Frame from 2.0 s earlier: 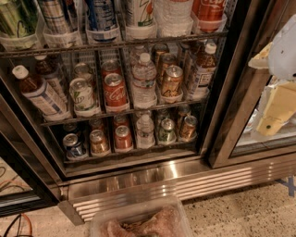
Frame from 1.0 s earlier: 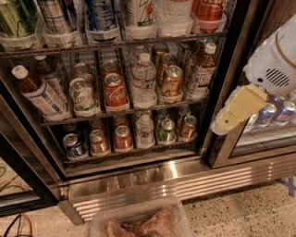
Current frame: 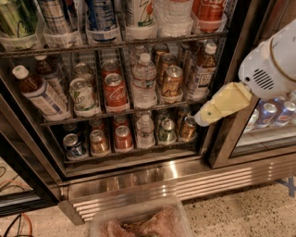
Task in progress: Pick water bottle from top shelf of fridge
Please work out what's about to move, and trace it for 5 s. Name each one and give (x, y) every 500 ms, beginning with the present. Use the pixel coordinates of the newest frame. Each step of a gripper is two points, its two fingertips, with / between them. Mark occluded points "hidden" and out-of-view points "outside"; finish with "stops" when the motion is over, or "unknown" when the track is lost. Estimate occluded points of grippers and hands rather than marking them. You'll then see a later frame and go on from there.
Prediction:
robot gripper with yellow fingers: (198, 120)/(247, 70) (192, 110)/(247, 70) (186, 101)/(247, 70) (178, 90)/(245, 67) (166, 73)/(236, 56) (169, 59)/(236, 49) (172, 49)/(236, 43) (175, 42)/(235, 38) (173, 40)/(229, 36) (167, 36)/(222, 32) (160, 28)/(215, 25)

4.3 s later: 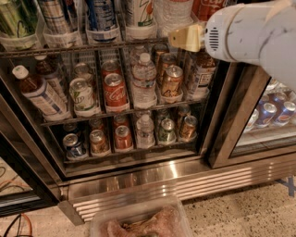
robot gripper with yellow fingers: (169, 39)/(224, 34) (162, 31)/(217, 27) (155, 22)/(211, 20) (155, 16)/(208, 13) (154, 8)/(205, 6) (153, 1)/(203, 0) (151, 0)/(200, 0) (150, 0)/(197, 0) (154, 0)/(194, 0) (158, 0)/(192, 0) (163, 0)/(191, 0)

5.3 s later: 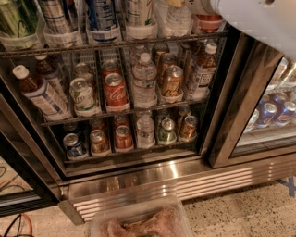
clear plastic water bottle: (179, 9) (179, 9) (179, 9) (178, 8) (178, 6) (178, 4) (177, 1) (178, 1) (182, 3) (183, 10) (184, 18)
robot gripper with yellow fingers: (166, 0)/(191, 0) (166, 0)/(191, 0) (165, 0)/(191, 0) (165, 0)/(190, 0) (164, 0)/(190, 0) (164, 0)/(190, 0) outside outside outside outside (166, 11)/(199, 14)

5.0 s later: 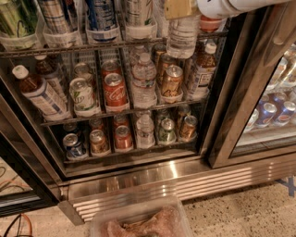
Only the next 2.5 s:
clear plastic water bottle: (184, 18) (181, 38) (178, 59) (176, 75) (174, 90) (173, 98)
robot gripper with yellow fingers: (166, 11)/(199, 14) (161, 35)/(197, 39) (156, 58)/(194, 65) (156, 75)/(194, 85) (156, 89)/(193, 101) (155, 95)/(192, 110)

